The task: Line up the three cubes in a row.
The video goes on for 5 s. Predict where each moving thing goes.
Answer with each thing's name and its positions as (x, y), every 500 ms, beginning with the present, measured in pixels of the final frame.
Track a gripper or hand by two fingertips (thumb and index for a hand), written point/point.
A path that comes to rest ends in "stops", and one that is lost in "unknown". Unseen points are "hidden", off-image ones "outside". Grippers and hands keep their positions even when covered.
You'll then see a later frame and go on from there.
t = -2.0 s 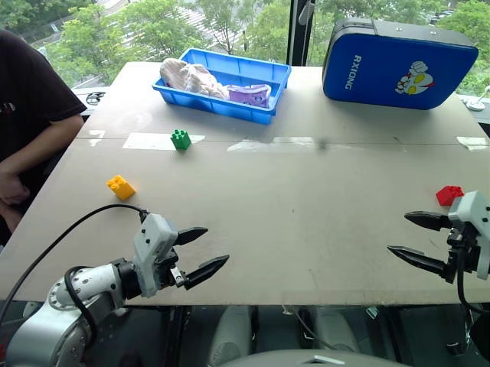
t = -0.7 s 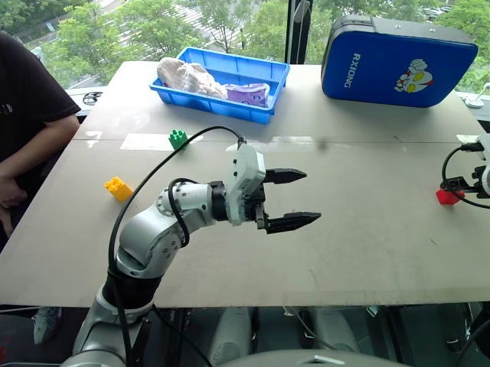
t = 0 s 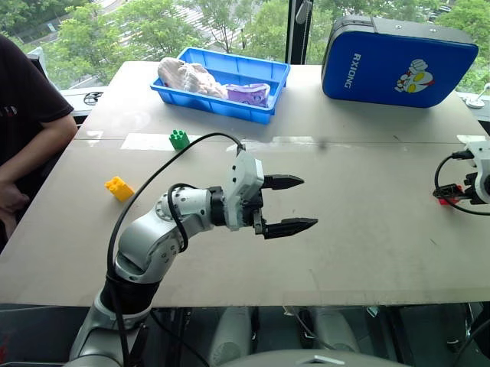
red toy block: (449, 196) (398, 177) (322, 183) (300, 186) (297, 189) (299, 192) (303, 192) stops
green toy block: (175, 140) (175, 140) (175, 140) (175, 140) (175, 140) (175, 140) (175, 140) (175, 140) (175, 139) (175, 138) (213, 140)
left gripper: (305, 181)/(318, 220) (280, 189)/(295, 225) (239, 200)/(253, 236) (225, 204)/(239, 239) (225, 205)/(239, 240) (227, 205)/(242, 241) (226, 203)/(241, 238) (173, 159)/(201, 167) (163, 140)/(186, 145) (167, 138)/(183, 144) (208, 138)/(220, 148)
right gripper: (439, 189)/(433, 194) (393, 170)/(387, 181) (320, 176)/(321, 191) (299, 180)/(302, 195) (296, 182)/(299, 197) (296, 183)/(299, 200) (296, 180)/(302, 209) (318, 137)/(310, 180) (356, 142)/(330, 182) (357, 154)/(331, 195) (356, 164)/(335, 209)
human hand: (28, 198)/(19, 207) (22, 204)/(13, 214) (23, 202)/(15, 211) (19, 207)/(10, 216) (20, 205)/(11, 215) (20, 205)/(11, 214) (21, 204)/(12, 213) (21, 202)/(13, 211) (19, 201)/(10, 211) (22, 196)/(14, 206) (22, 196)/(14, 206)

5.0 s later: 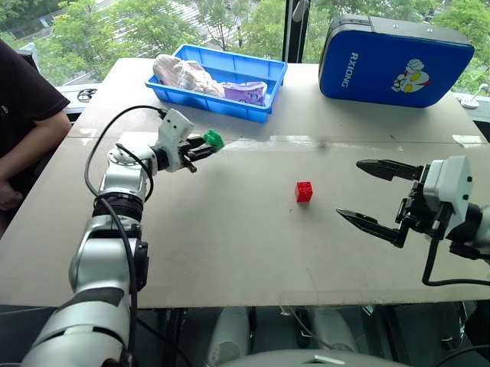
green toy block: (213, 140) (252, 183) (256, 194) (259, 194) stops
yellow toy block: hidden (116, 190) (116, 190) (116, 190) (116, 190) hidden (116, 190) (116, 190) (146, 188) (184, 186) (213, 189)
left gripper: (208, 138)/(220, 148) (248, 176)/(252, 190) (254, 187)/(255, 202) (259, 184)/(260, 203) (262, 183)/(262, 208) (153, 165)/(174, 177) (99, 172)/(124, 182) (111, 177)/(130, 187) (144, 180)/(160, 192) (183, 180)/(194, 194) (212, 183)/(221, 199)
right gripper: (356, 164)/(335, 209) (359, 180)/(338, 222) (364, 187)/(341, 228) (366, 188)/(342, 230) (366, 190)/(342, 231) (346, 180)/(329, 224) (332, 178)/(321, 222) (336, 182)/(322, 227) (342, 181)/(326, 225) (344, 182)/(328, 226) (347, 184)/(331, 228)

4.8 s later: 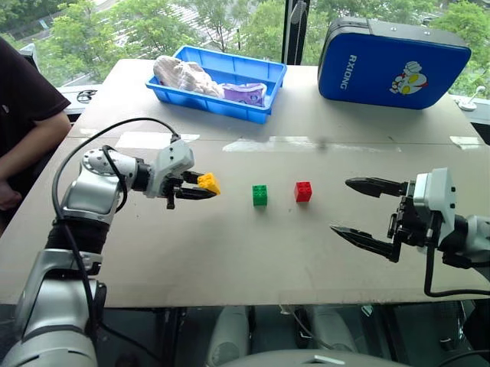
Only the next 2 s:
yellow toy block: (209, 184) (220, 196) (227, 196) stops
left gripper: (207, 178)/(217, 194) (220, 190)/(227, 206) (229, 189)/(233, 206) (229, 187)/(232, 208) (220, 184)/(226, 213)
right gripper: (345, 181)/(329, 226) (348, 189)/(334, 232) (347, 194)/(333, 239) (350, 193)/(335, 238) (359, 196)/(341, 235)

